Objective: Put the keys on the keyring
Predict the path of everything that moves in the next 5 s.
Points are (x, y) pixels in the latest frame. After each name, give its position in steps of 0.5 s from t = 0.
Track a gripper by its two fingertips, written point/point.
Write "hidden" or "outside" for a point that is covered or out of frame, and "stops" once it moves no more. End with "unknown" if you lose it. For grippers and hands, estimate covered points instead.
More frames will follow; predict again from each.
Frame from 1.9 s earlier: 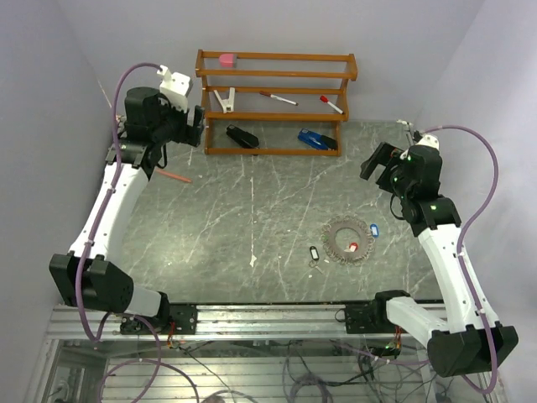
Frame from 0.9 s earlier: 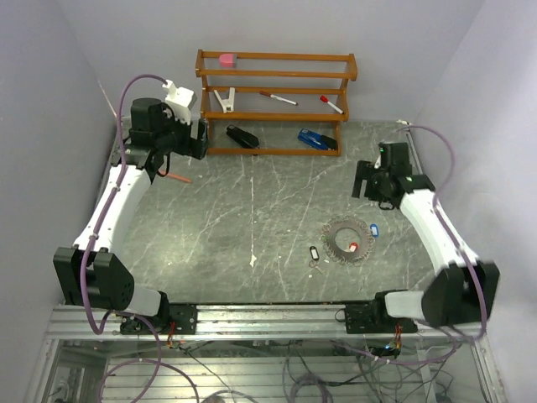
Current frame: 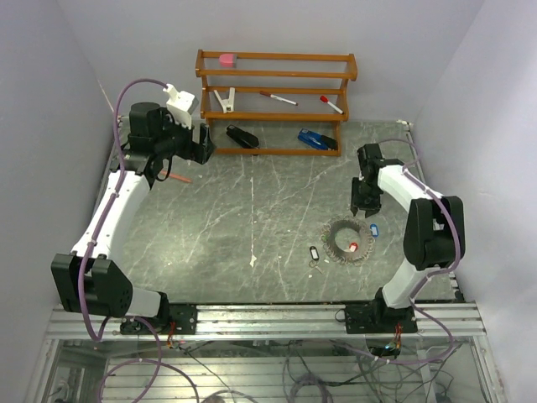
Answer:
metal keyring disc with colored tags: (347, 240) (347, 243) (347, 244) (347, 244) (347, 244) (347, 244) (344, 233) (341, 220) (326, 204) (268, 208) (255, 209)
robot's left gripper: (191, 137)/(214, 147) (191, 138)/(215, 148) (192, 138)/(215, 148) (194, 139)/(217, 150) (195, 141)/(217, 151) (195, 141)/(217, 151) (195, 141)/(217, 151) (196, 141)/(218, 151) (215, 141)/(233, 152) (240, 156)/(252, 170) (254, 164)/(260, 182)
robot's right gripper: (355, 214)/(365, 215) (351, 216)/(360, 217) (353, 220)/(356, 220) (349, 218)/(359, 219) (348, 216)/(357, 217) (345, 217)/(349, 217) (345, 223)/(348, 223) (345, 221)/(346, 221) (333, 187)/(334, 187) (277, 183)/(278, 182) (260, 183)/(261, 182)

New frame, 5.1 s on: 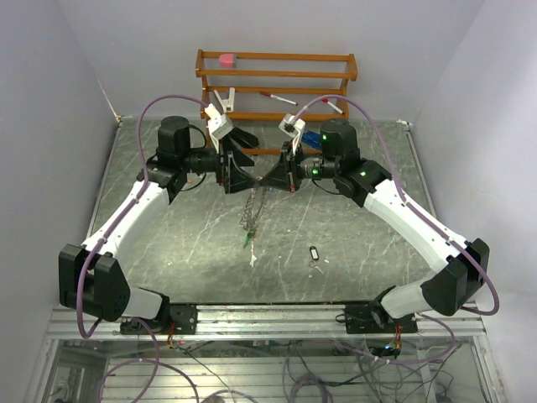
metal keyring disc with colored tags: (254, 209) (253, 204) (253, 205) (254, 204) (256, 203) (259, 203) (262, 202) (262, 204) (264, 205) stops
robot's left gripper: (254, 164)/(260, 183) (263, 173)/(264, 193) (263, 181)/(263, 192) (262, 182)/(262, 194) (262, 186)/(262, 190) (263, 182)/(263, 188) (264, 186)/(264, 189) (263, 187)/(263, 190) (265, 188)/(265, 191) stops

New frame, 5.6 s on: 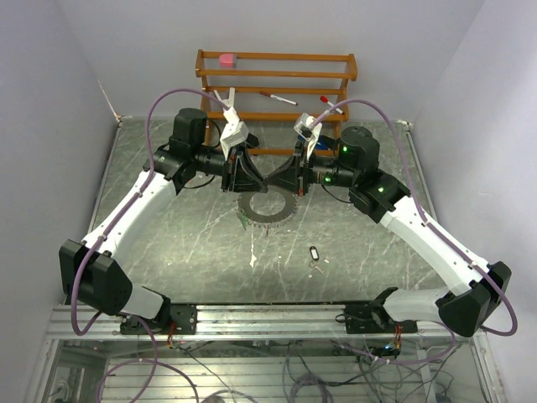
metal keyring disc with colored tags: (268, 205) (268, 208) (263, 210) (253, 217) (249, 217) (249, 216) (249, 216) (248, 215) (248, 214) (250, 215) (252, 216)
robot's left gripper: (268, 187)/(268, 190) (269, 186)/(268, 188) (267, 186)/(267, 187) (256, 199)/(256, 200) (254, 204)/(254, 205) (255, 200)/(255, 201) stops
robot's right gripper: (264, 180)/(265, 179) (265, 180)/(265, 179) (264, 181)/(267, 176) (272, 176)/(280, 162) (266, 186)/(272, 174) (256, 194)/(261, 184) (253, 192)/(259, 183) (263, 186)/(271, 179) (272, 183)/(279, 175) (264, 200)/(270, 188) (258, 208)/(262, 195)

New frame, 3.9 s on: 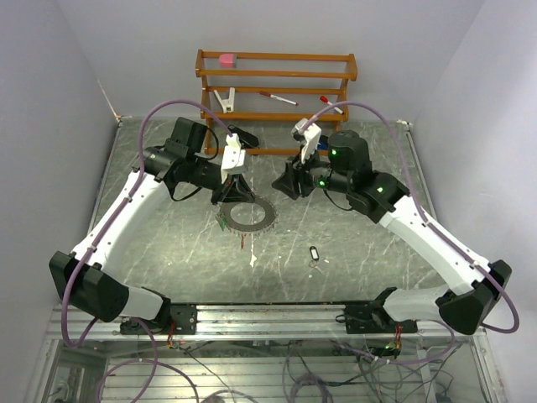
metal keyring disc with colored tags: (248, 214) (250, 215) (252, 216) (253, 217) (252, 217) (252, 218) (253, 219) (253, 221) (246, 226) (239, 228) (236, 228)
robot's left gripper: (254, 199)/(254, 200) (255, 200)/(255, 201) (258, 198)/(258, 199) (258, 201)/(258, 202) (258, 200)/(258, 202) (259, 199)/(259, 202) (260, 200)/(260, 201) (260, 201)/(259, 202) (256, 205)/(256, 206) (246, 215)/(246, 216) (244, 210)/(244, 211)
robot's right gripper: (272, 184)/(280, 176) (264, 197)/(269, 185) (259, 208)/(263, 195) (257, 206)/(257, 203) (257, 207)/(258, 204) (258, 207)/(259, 204) (258, 207)/(259, 204) (259, 209)/(260, 205) (268, 204)/(272, 193) (295, 207)/(305, 203) (311, 247)/(315, 247)

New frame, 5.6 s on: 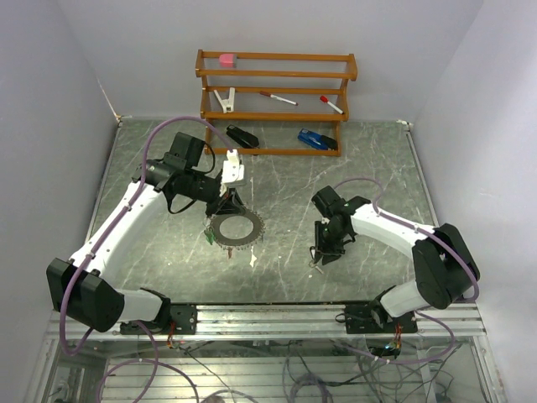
metal keyring disc with colored tags: (236, 228) (236, 228) (236, 228) (236, 225) (237, 221) (238, 216) (240, 217) stops
key with black tag: (315, 259) (315, 259) (316, 259) (315, 245) (313, 221) (304, 199) (273, 200) (264, 202) (257, 205) stops
robot's left gripper: (244, 211)/(244, 211) (244, 211)/(244, 211) (244, 211)/(244, 211) (244, 211)/(244, 211) (245, 203)/(245, 204) (247, 199)/(247, 199) (250, 199)/(250, 200) stops
robot's right gripper: (315, 261)/(322, 262) (314, 260)/(320, 261) (316, 260)/(321, 261) (319, 258)/(320, 258) (318, 216)/(319, 216) (308, 188)/(309, 188) (276, 191)/(276, 191) (257, 197)/(257, 196) (252, 192)/(253, 191) (252, 191)/(253, 190) (256, 194)/(256, 193)

